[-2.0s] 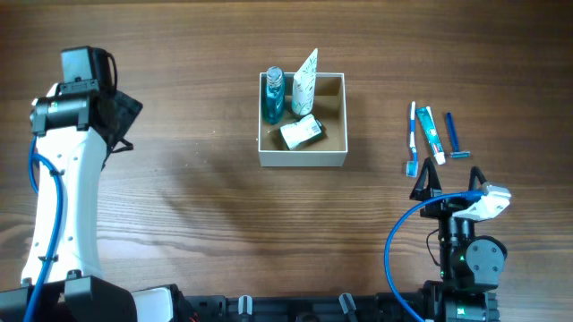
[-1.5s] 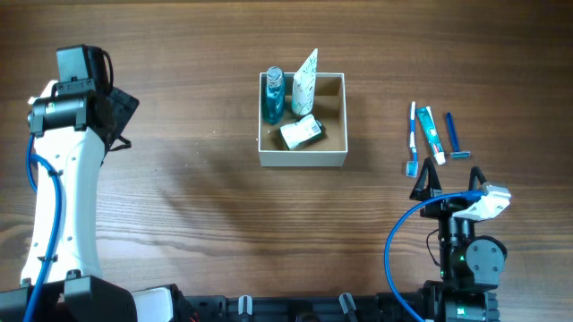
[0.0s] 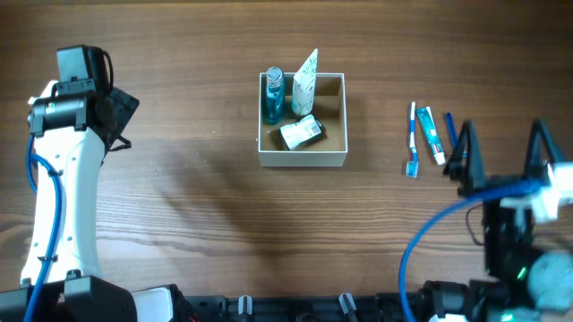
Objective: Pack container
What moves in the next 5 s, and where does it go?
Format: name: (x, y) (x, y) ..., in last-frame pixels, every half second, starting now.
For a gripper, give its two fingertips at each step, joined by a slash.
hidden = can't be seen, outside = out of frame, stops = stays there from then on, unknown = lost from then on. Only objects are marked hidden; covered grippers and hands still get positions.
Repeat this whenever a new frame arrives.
robot's right gripper: (468, 114)/(536, 111) (437, 71)/(493, 68) (426, 75)/(476, 77) (404, 117)/(446, 123) (392, 133)/(432, 139) (390, 131)/(430, 136) (392, 126)/(432, 130) (384, 129)/(424, 132) (386, 132)/(426, 134) (389, 133)/(419, 135) (404, 135)/(405, 135)

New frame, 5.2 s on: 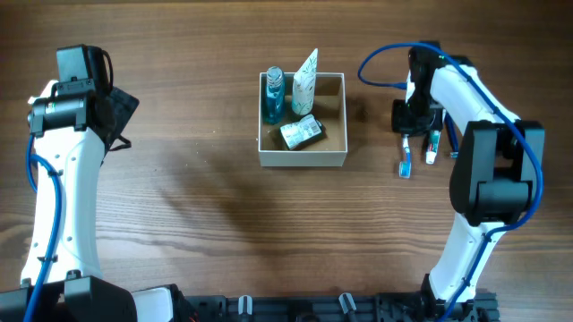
blue and white toothbrush: (406, 140) (381, 102) (340, 96) (328, 107) (323, 120) stops
robot's right gripper: (405, 133)/(406, 133) (390, 71)/(391, 71) (333, 84)/(334, 85) (329, 74)/(344, 82) (359, 69)/(388, 85) (435, 86)/(483, 91) (411, 125)/(452, 131) (402, 132)/(440, 141) (402, 128)/(440, 136) (408, 130)/(438, 136) (409, 130)/(438, 135)

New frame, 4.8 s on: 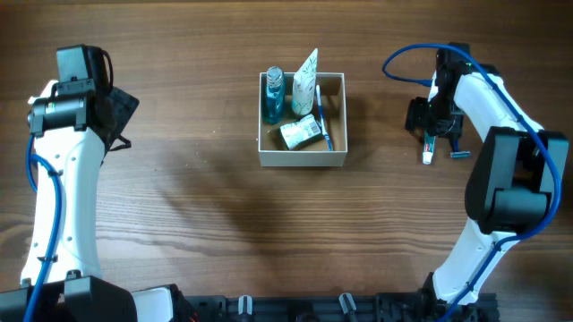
teal toothpaste tube: (430, 135) (430, 135) (424, 131) (376, 104) (335, 95) (323, 123) (328, 131) stops
robot's right gripper: (410, 128)/(438, 134) (411, 133)/(435, 138) (423, 134)/(424, 134) (390, 74)/(392, 76) (328, 93)/(331, 94) (322, 79)/(359, 100) (412, 77)/(450, 98) (456, 100)/(501, 102) (445, 126)/(487, 122) (439, 136)/(480, 133) (438, 133)/(478, 130)

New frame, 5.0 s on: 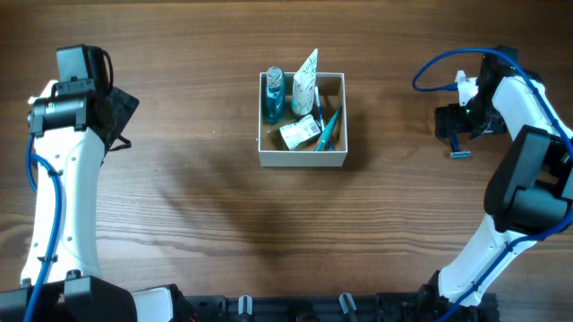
blue disposable razor: (455, 137) (455, 137) (455, 137) (450, 128) (413, 77) (334, 99) (316, 130) (316, 137) stops
robot's right gripper: (438, 133)/(478, 130) (433, 128)/(472, 125) (433, 131)/(465, 129) (448, 133)/(450, 133) (403, 65)/(404, 66) (321, 90)/(324, 92) (314, 73)/(348, 98) (417, 45)/(447, 76) (441, 69)/(485, 65) (441, 68)/(485, 59) (441, 68)/(485, 59)

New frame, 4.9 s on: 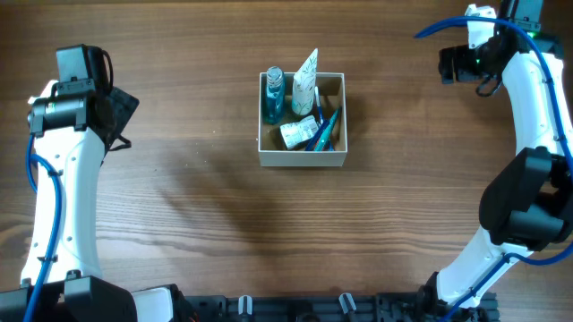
robot's left gripper: (90, 153)/(118, 111) (90, 153)/(118, 111) (90, 153)/(118, 111) (90, 153)/(118, 111) (90, 153)/(118, 111) (90, 153)/(118, 111) (90, 153)/(118, 111) (91, 153)/(118, 112) (90, 143)/(120, 102) (103, 127)/(140, 96) (114, 152)/(159, 136)

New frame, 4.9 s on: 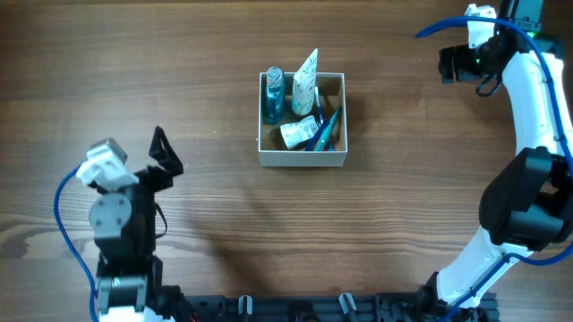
robot's left gripper: (115, 148)/(159, 131) (117, 163)/(162, 150) (126, 166)/(174, 160) (142, 171)/(187, 167) stops
robot's right gripper: (441, 67)/(485, 59) (441, 67)/(485, 59) (441, 67)/(485, 59) (441, 67)/(485, 59) (441, 67)/(485, 59) (441, 67)/(485, 59) (441, 67)/(485, 59) (449, 53)/(499, 38) (460, 81)/(526, 64) (419, 157)/(477, 138) (407, 169)/(460, 153)

